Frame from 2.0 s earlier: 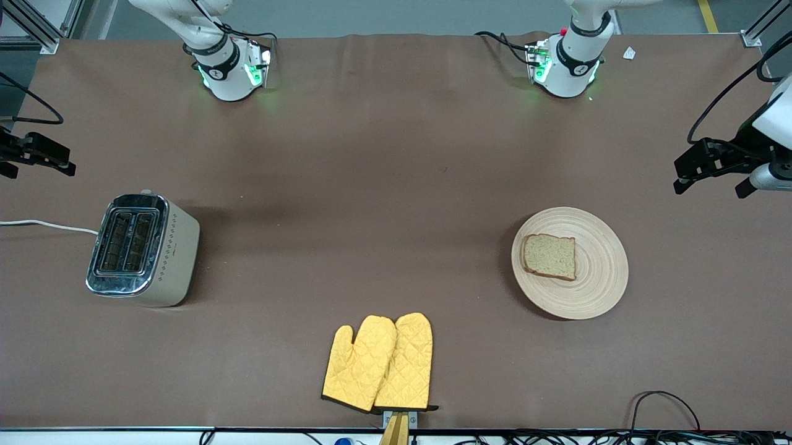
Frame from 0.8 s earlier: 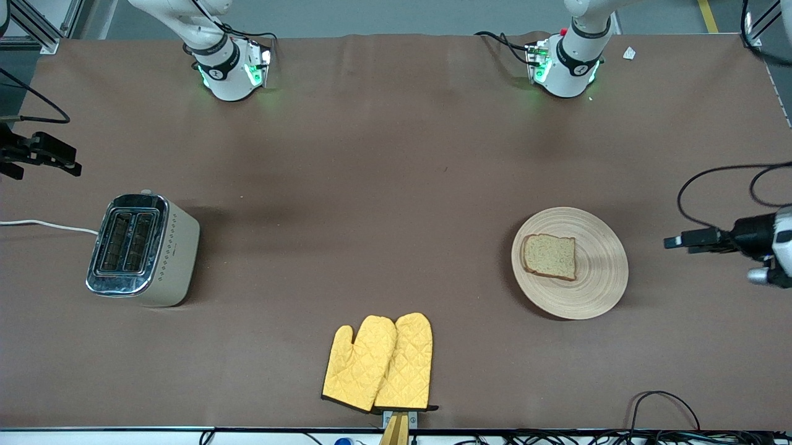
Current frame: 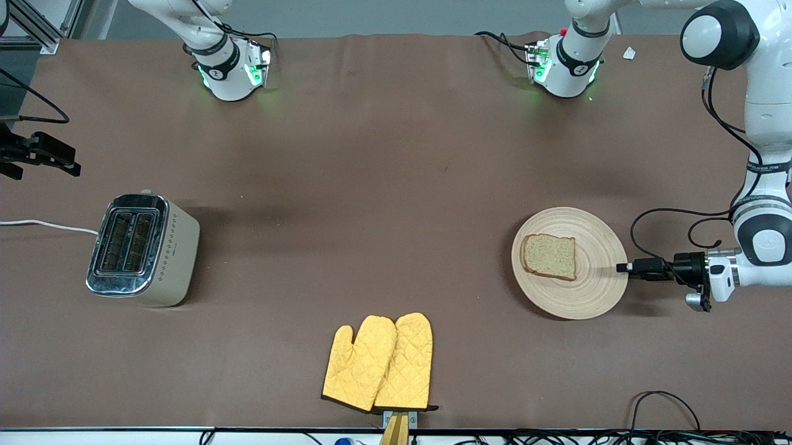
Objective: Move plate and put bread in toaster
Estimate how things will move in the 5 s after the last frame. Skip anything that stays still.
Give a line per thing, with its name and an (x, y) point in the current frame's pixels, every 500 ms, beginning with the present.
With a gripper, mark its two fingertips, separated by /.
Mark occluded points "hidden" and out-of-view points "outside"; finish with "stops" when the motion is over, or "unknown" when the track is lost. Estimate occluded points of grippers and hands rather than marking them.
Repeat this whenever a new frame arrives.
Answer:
round wooden plate: (570, 262) (562, 262) (508, 262) (422, 243) (336, 225) (305, 220) stops
slice of bread: (549, 256) (542, 256) (488, 258) (403, 241) (319, 224) (290, 219) stops
robot's left gripper: (617, 269)/(625, 275) (615, 273)/(616, 274) (564, 278)/(564, 279) (428, 273)/(429, 274) (352, 233)/(354, 234) (346, 233)/(349, 234) (360, 245)/(377, 253) (459, 267)/(476, 278) (543, 276)/(571, 296) (624, 249)/(676, 272) (675, 202)/(731, 208)
robot's right gripper: (23, 175)/(77, 171) (23, 175)/(77, 172) (17, 174)/(72, 171) (14, 174)/(69, 171) (1, 171)/(56, 170) (29, 172)/(79, 173) (144, 190)/(185, 196) (222, 202)/(255, 211) (254, 205)/(282, 215) (260, 211)/(269, 214) (262, 210)/(270, 212)

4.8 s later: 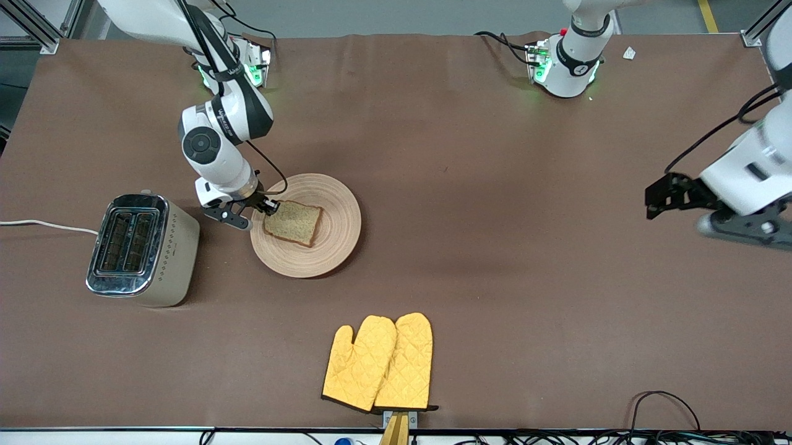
slice of bread: (293, 222) (293, 222) (293, 223) (274, 220) hidden hidden (107, 221) (99, 236) (102, 246) (107, 246) (110, 246)
robot's left gripper: (650, 216)/(708, 228) (672, 201)/(728, 205) (661, 183)/(718, 189) (673, 182)/(730, 188) (673, 175)/(731, 180) stops
robot's right gripper: (262, 210)/(269, 213) (263, 210)/(271, 213) (269, 211)/(269, 212) (260, 204)/(261, 205) (189, 199)/(190, 199) (131, 195)/(132, 196) (92, 203)/(93, 203) (87, 219)/(88, 219) (93, 230)/(94, 230) (95, 227)/(96, 227) (100, 228)/(101, 228)

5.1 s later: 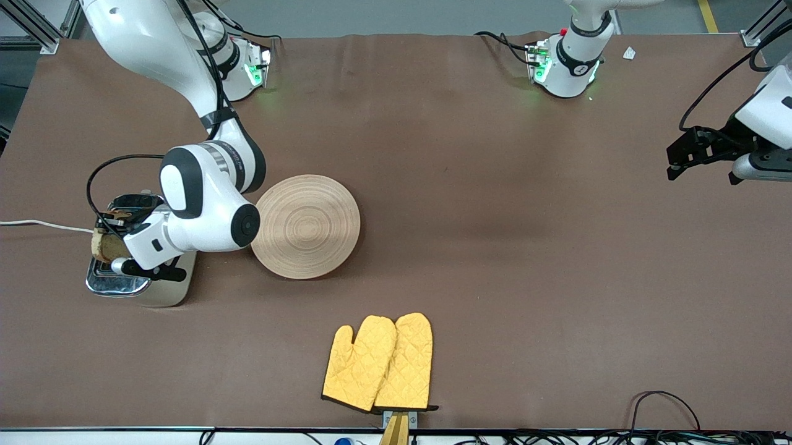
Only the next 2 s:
slice of bread: (111, 246) (114, 247) (118, 248) (126, 247) (133, 246)
robot's right gripper: (100, 228)/(101, 228) (102, 229)/(103, 229) (100, 232)/(109, 234) (117, 225)/(160, 235) (69, 172)/(116, 193)

